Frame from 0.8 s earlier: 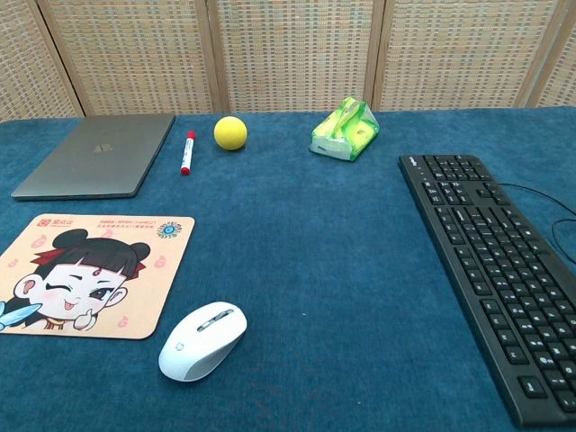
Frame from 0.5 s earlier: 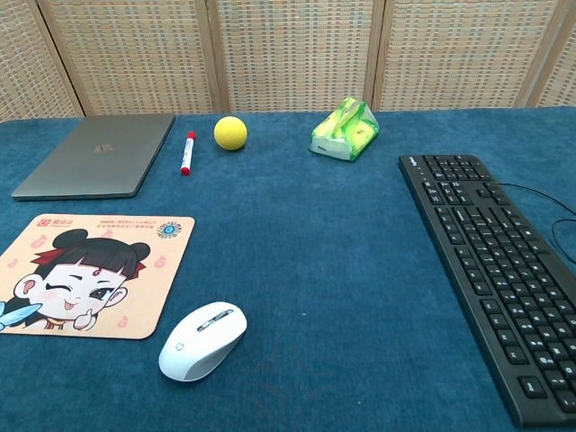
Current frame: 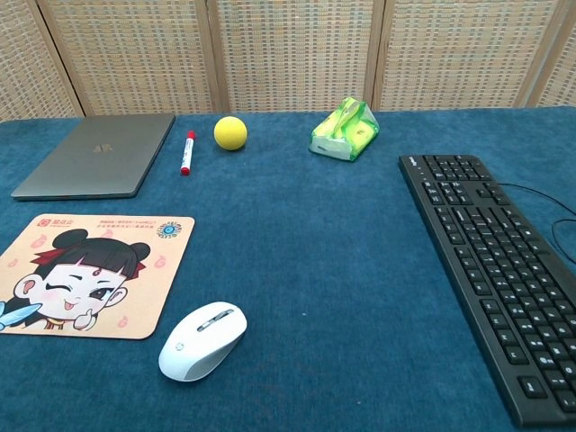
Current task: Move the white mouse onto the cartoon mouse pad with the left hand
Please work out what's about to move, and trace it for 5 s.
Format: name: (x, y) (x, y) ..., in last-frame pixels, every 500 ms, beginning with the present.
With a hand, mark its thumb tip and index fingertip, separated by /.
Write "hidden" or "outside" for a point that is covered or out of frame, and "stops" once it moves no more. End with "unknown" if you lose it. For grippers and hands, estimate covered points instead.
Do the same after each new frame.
white computer mouse: (203, 342) (203, 342) (203, 342) (203, 342) (238, 341) (253, 340) (254, 340) (251, 338) (245, 331) (181, 288) (101, 258)
five-fingered robot hand: outside (72, 289)/(171, 229) (127, 310)/(230, 268) (167, 335)/(276, 301) (206, 350)/(329, 316) (206, 347)/(331, 320) (199, 350)/(316, 337) (212, 356)/(301, 352) (222, 350)/(282, 350) (159, 306)/(217, 303) (78, 279)/(138, 269)

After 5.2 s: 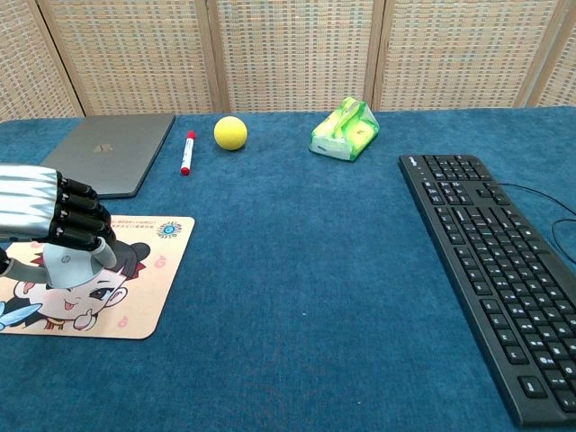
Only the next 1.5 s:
white computer mouse: (74, 254) (54, 258) (50, 267) (50, 271)
five-fingered robot hand: (50, 276)/(112, 263) (26, 279)/(88, 266) (17, 280)/(83, 267) (6, 264)/(90, 242)

